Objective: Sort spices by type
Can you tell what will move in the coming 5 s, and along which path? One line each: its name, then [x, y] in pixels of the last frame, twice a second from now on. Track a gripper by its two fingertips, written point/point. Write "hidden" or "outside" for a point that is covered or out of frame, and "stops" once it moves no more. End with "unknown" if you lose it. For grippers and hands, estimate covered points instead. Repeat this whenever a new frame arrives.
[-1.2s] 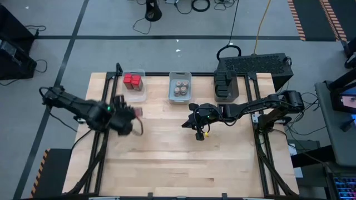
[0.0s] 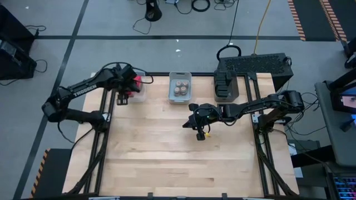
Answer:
robot's left gripper: [126, 87]/[126, 95] [129, 85]/[129, 93] [132, 85]/[132, 93] [132, 85]/[131, 94] [131, 80]/[132, 89] [137, 78]/[140, 87] [157, 94]/[154, 105] [163, 109]/[161, 120] [150, 107]/[150, 118] [145, 108]/[144, 118] [142, 109]/[142, 119]
robot's right gripper: [183, 126]/[183, 126] [183, 126]/[183, 126] [183, 126]/[183, 126] [183, 126]/[183, 126] [183, 126]/[183, 126] [182, 126]/[182, 126] [178, 123]/[178, 123] [195, 115]/[195, 115] [205, 114]/[205, 114] [212, 113]/[212, 113] [214, 116]/[214, 116]

